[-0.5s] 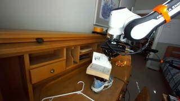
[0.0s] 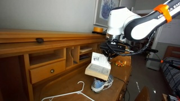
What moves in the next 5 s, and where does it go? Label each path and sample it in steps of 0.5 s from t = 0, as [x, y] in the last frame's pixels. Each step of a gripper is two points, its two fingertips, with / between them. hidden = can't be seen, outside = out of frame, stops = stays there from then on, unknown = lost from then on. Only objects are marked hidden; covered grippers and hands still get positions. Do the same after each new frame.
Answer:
paperback book: [98, 68] [98, 68] [98, 68] [98, 68] [98, 68] [98, 69] [98, 70] [98, 71] stops
gripper: [109, 60]/[109, 60] [109, 61]/[109, 61] [109, 61]/[109, 61] [112, 61]/[106, 60] [115, 61]/[104, 58] [114, 59]/[102, 57] [111, 59]/[100, 56] [109, 58]/[97, 56] [107, 60]/[96, 58] [111, 59]/[101, 60] [117, 56]/[108, 58]

